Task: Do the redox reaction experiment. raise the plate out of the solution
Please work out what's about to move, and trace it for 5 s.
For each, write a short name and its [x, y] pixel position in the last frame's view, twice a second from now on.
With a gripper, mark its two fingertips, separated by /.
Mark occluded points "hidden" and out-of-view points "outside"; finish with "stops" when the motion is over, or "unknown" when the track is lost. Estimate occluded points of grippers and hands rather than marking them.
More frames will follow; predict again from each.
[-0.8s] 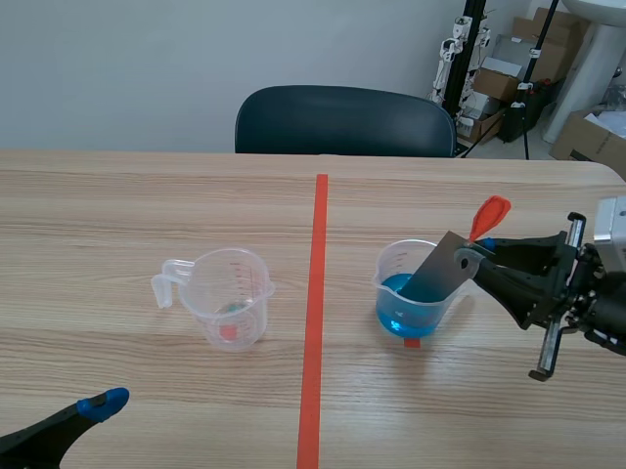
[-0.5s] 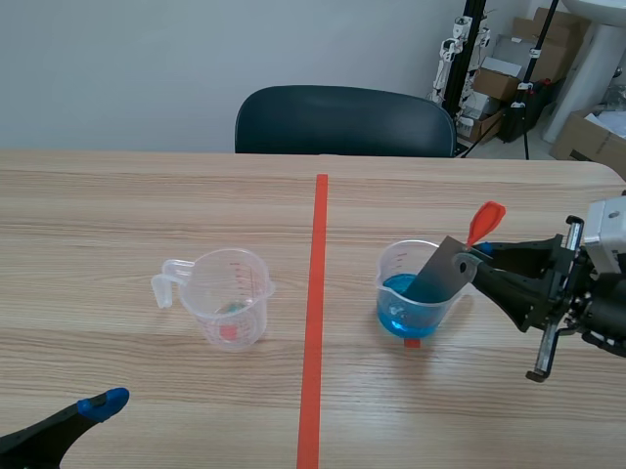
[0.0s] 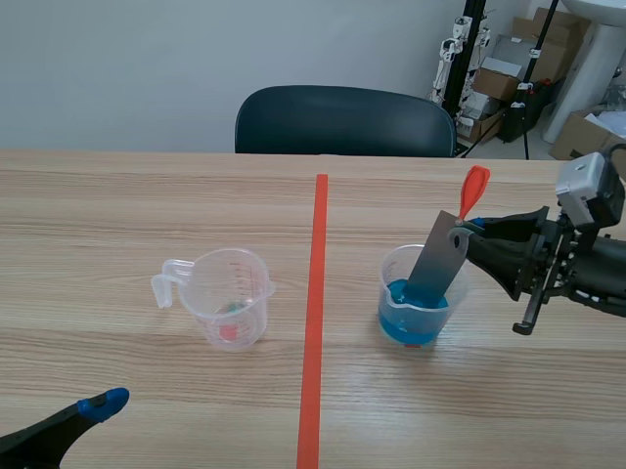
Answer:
metal plate with orange handle: [439, 256] [429, 257] [431, 244] [433, 232] [445, 210] [471, 161] [477, 129] [479, 105] [480, 94] [477, 98] [475, 99]
robot's left gripper: [126, 408]/outside [126, 408]/outside [126, 408]/outside [126, 407]/outside [24, 458]/outside outside outside [22, 168]/[22, 168] [131, 155]/[131, 155] [248, 176]/[248, 176] [301, 184]/[301, 184]
robot's right gripper: [459, 230]/[460, 229] [444, 230]/[444, 230] [447, 227]/[447, 226] [450, 207]/[450, 206] [463, 177]/[463, 177] [497, 123]/[498, 123] [487, 100]/[487, 100] [511, 41]/[511, 41] [510, 39]/[510, 39] [506, 47]/[506, 47] [506, 46]/[506, 46]

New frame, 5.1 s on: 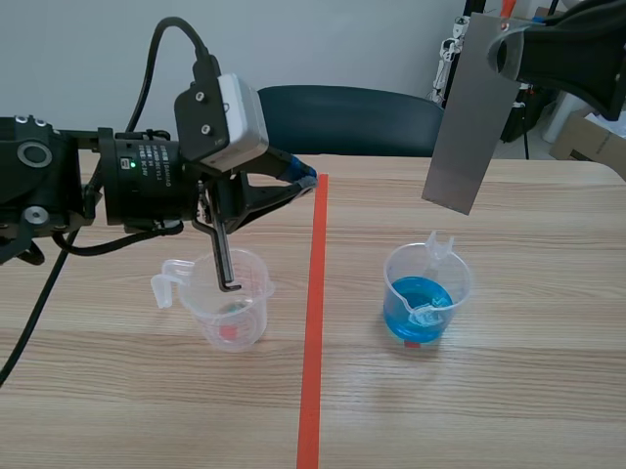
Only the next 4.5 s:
robot's left gripper: [311, 185]/[311, 185] [340, 181]/[340, 181] [340, 174]/[340, 174] [356, 175]/[356, 175] stops

